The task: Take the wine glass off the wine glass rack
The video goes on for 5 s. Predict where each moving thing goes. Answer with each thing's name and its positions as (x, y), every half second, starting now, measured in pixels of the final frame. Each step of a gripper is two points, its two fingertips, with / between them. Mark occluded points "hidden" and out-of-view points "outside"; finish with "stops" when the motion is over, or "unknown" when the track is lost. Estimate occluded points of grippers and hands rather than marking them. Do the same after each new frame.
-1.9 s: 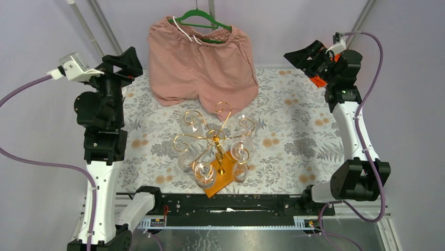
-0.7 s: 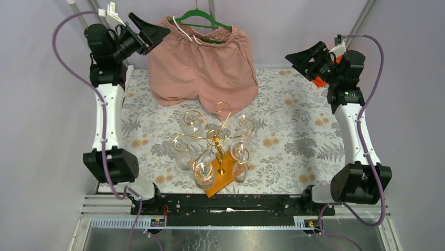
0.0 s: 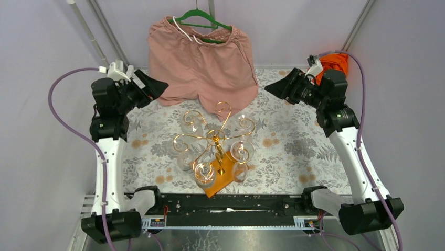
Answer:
clear wine glass: (243, 125) (243, 125) (243, 125) (243, 125) (242, 124) (241, 124) (242, 125) (246, 128) (249, 131) (248, 134) (239, 134)
robot's left gripper: (156, 91)/(168, 83) (162, 97)/(174, 91) (162, 98)/(175, 93) (163, 99)/(175, 94) stops
robot's right gripper: (265, 87)/(273, 91) (257, 104)/(263, 107) (254, 109)/(258, 111) (251, 111)/(253, 113) (250, 115)/(251, 116) (250, 115)/(250, 115) (250, 115)/(250, 115) (256, 116)/(256, 116) (257, 118)/(257, 118) (256, 121)/(256, 121) (245, 125)/(245, 125)

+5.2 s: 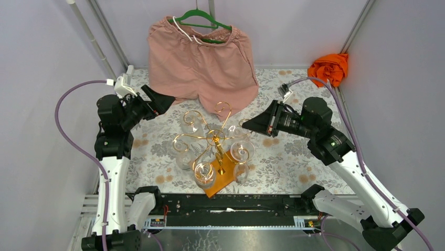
clear wine glass: (235, 133) (234, 128) (239, 115) (246, 91) (235, 62) (216, 47) (205, 49) (202, 50) (200, 53) (193, 56) (190, 57)
robot's left gripper: (163, 102)/(175, 97) (162, 102)/(175, 98) (162, 102)/(175, 98) (164, 100)/(176, 94) (165, 72)/(175, 65) (174, 56)/(173, 55) (179, 59)/(175, 62) (183, 60)/(178, 62) (184, 58)/(179, 62) (181, 61)/(179, 62) (180, 62)/(179, 63)
robot's right gripper: (243, 124)/(243, 124) (238, 118)/(238, 118) (240, 107)/(240, 107) (253, 84)/(253, 84) (239, 45)/(239, 45) (225, 36)/(225, 36) (223, 31)/(223, 31) (226, 34)/(226, 34) (226, 38)/(226, 38) (221, 41)/(221, 41) (222, 45)/(214, 49)

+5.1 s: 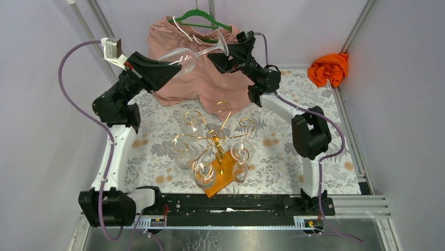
clear wine glass: (190, 57) (172, 29) (146, 65) (154, 103) (163, 106) (165, 103) stops
robot's left gripper: (179, 62)/(179, 64) (162, 28)/(163, 28) (143, 65)/(145, 64) (157, 96)/(159, 95) (165, 101)/(167, 100) (170, 99)/(172, 98) (171, 98)/(173, 97) (166, 91)/(171, 88) (168, 66)/(173, 63) (186, 97)/(188, 94) (186, 104)/(189, 101)
robot's right gripper: (222, 46)/(208, 54) (229, 64)/(217, 77) (248, 57)/(243, 67) (247, 64)/(249, 74) (248, 64)/(250, 74) (248, 65)/(250, 76) (247, 66)/(250, 76) (247, 66)/(249, 77) (247, 69)/(249, 80) stops

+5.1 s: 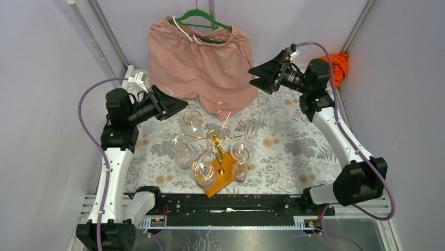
robot's left gripper: (186, 105)/(188, 102) (187, 113)/(189, 111) (187, 114)/(188, 113) (186, 113)/(186, 112) (185, 111)/(185, 111) (184, 111)/(184, 111) (183, 108)/(183, 108) (183, 107)/(183, 107) (184, 105)/(184, 105) (187, 103)/(187, 103) (192, 104)/(192, 104)

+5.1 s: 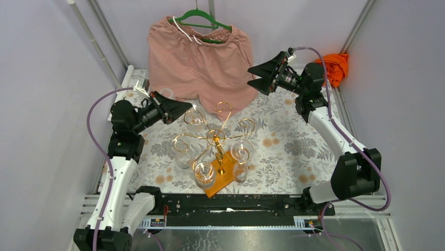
clear wine glass: (196, 118) (195, 121) (194, 123) (194, 126) (189, 127) (179, 124) (174, 116) (181, 92) (198, 67) (206, 69) (210, 71)
robot's left gripper: (193, 104)/(193, 104) (192, 105)/(192, 105) (192, 110)/(192, 110) (191, 116)/(191, 116) (187, 117)/(187, 117) (181, 118)/(181, 118) (170, 108)/(170, 108) (174, 79)/(174, 79) (187, 54)/(187, 54) (189, 56)/(189, 56) (192, 59)/(192, 59)
robot's right gripper: (249, 69)/(248, 81) (249, 69)/(248, 81) (249, 69)/(248, 82) (249, 69)/(248, 82) (249, 69)/(247, 82) (249, 69)/(247, 82) (249, 69)/(247, 82) (247, 70)/(246, 84) (246, 63)/(242, 74) (242, 55)/(233, 64) (227, 62)/(219, 70)

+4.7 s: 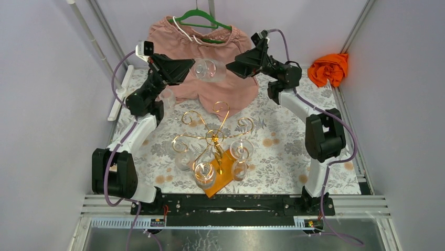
clear wine glass: (209, 70) (210, 71) (211, 68) (211, 66) (212, 64) (223, 60) (261, 65) (292, 75) (302, 95) (303, 99) (303, 99)
robot's left gripper: (191, 58)/(191, 58) (193, 58)/(193, 58) (191, 55)/(191, 55) (189, 54)/(189, 54) (191, 52)/(188, 52) (199, 39)/(196, 39) (183, 44)/(188, 40) (172, 57)/(180, 53) (171, 63)/(181, 59) (174, 67)/(184, 63) (174, 68)/(184, 63)
robot's right gripper: (235, 57)/(226, 65) (224, 63)/(216, 70) (225, 62)/(219, 66) (219, 61)/(219, 62) (220, 60)/(219, 60) (225, 59)/(225, 60) (257, 52)/(258, 52) (288, 70)/(289, 70) (297, 91)/(298, 91) (297, 94)/(298, 95) (297, 95)/(300, 96)

